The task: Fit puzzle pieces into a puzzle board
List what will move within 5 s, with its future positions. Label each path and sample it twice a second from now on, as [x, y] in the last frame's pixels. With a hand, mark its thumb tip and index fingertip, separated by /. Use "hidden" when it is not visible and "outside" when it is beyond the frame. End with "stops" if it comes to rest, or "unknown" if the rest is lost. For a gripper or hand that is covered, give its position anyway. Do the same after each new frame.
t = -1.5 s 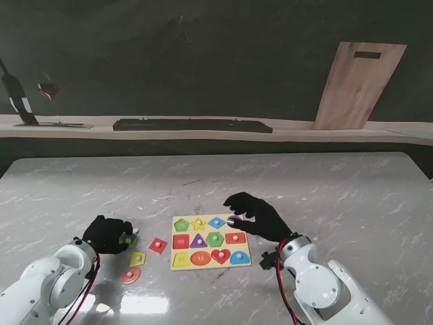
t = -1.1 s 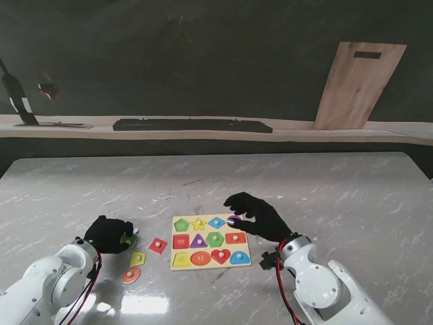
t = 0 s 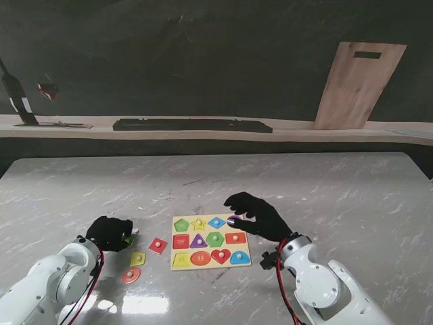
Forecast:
green pentagon puzzle piece: [127, 240] [127, 239] [126, 239] [126, 238] [126, 238] [126, 237] [140, 231] [163, 220] [177, 217] [181, 225] [181, 226]
left hand: [127, 243]/[127, 236] [127, 242]/[127, 236] [126, 242]/[127, 236] [127, 241]/[127, 235] [128, 240]/[127, 234] [129, 240]/[128, 233] [143, 233]/[142, 227] [165, 222]/[165, 216] [179, 220]/[179, 213] [182, 227]/[183, 221] [182, 229]/[183, 222]
right hand: [228, 222]/[224, 204] [228, 222]/[224, 204] [228, 222]/[224, 204] [228, 222]/[224, 204] [229, 222]/[225, 204] [229, 222]/[225, 204] [229, 222]/[225, 204] [233, 219]/[229, 201] [237, 217]/[233, 199] stops

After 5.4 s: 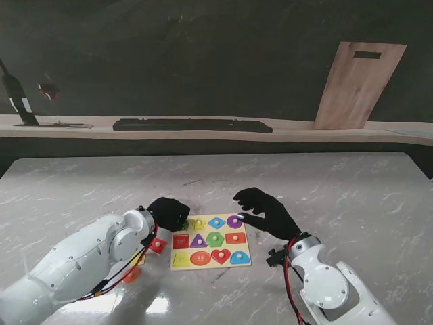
left hand: [181, 227]/[183, 221] [182, 227]/[183, 221] [182, 228]/[183, 221] [180, 230]/[183, 220] [178, 231]/[182, 217] [170, 232]/[171, 216] [156, 235]/[152, 220] [145, 258]/[137, 247] [136, 276]/[126, 266] stops
right hand: [237, 217]/[233, 198] [238, 217]/[234, 198] [238, 217]/[234, 198] [238, 217]/[234, 198] [238, 217]/[234, 198] [236, 218]/[232, 199] [231, 220]/[227, 202] stops

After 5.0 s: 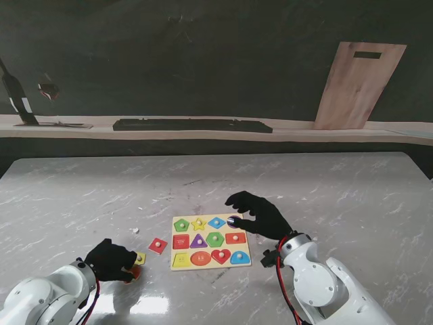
orange oval puzzle piece: [131, 275] [132, 275] [133, 276] [132, 276] [133, 278] [134, 279] [135, 281] stops
left hand: [133, 278]/[128, 269] [135, 278]/[129, 269] [135, 277]/[130, 270] [132, 277]/[130, 272] [133, 280]/[132, 274] [132, 281]/[133, 274] [134, 283]/[135, 276] stops

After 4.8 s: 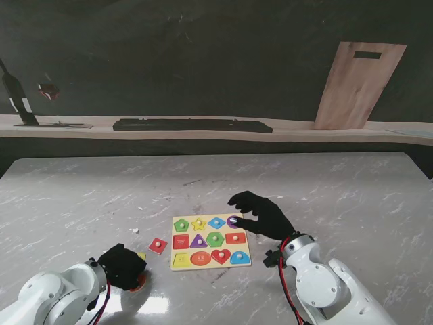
orange oval puzzle piece: [137, 282] [136, 284] [149, 272] [172, 254] [190, 243] [196, 251] [200, 257] stops
left hand: [137, 284]/[137, 277] [136, 286]/[137, 278] [148, 272]/[150, 265] [172, 254]/[173, 248] [191, 243]/[192, 236] [196, 251]/[197, 244] [200, 257]/[201, 251] stops
right hand: [230, 221]/[228, 204] [231, 221]/[228, 203] [231, 219]/[229, 202] [234, 218]/[231, 201] [236, 217]/[232, 200] [237, 217]/[234, 200] stops

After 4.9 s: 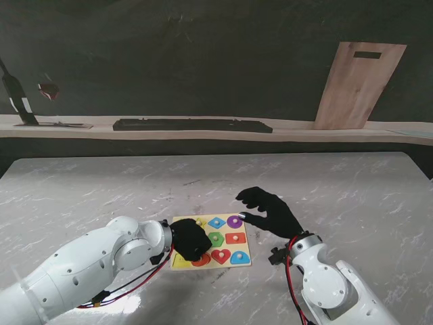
left hand: [200, 258]/[202, 253] [201, 257]/[203, 252] [201, 257]/[203, 251] [200, 261]/[203, 251] [200, 263]/[204, 251] [201, 265]/[204, 250] [203, 267]/[204, 248] [204, 264]/[203, 246] [201, 252]/[196, 236] [189, 240]/[185, 217] [171, 241]/[166, 220]

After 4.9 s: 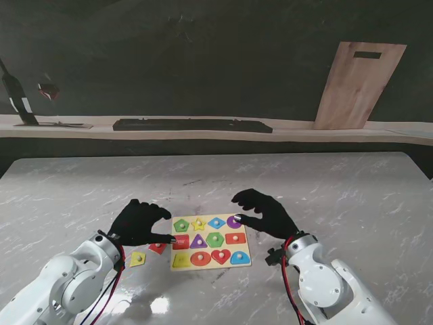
yellow trapezoid puzzle piece: [137, 259] [137, 259] [137, 259] [137, 259] [137, 259] [137, 259] [137, 259] [137, 260] [137, 263] [135, 266] [134, 268]
left hand: [175, 240]/[168, 217] [157, 247]/[157, 229] [139, 255]/[145, 241] [134, 258]/[142, 248] [135, 258]/[143, 251] [136, 259]/[143, 253] [136, 259]/[143, 254] [136, 259]/[141, 254] [136, 261]/[138, 258] [135, 265]/[133, 260] [134, 267]/[129, 259]

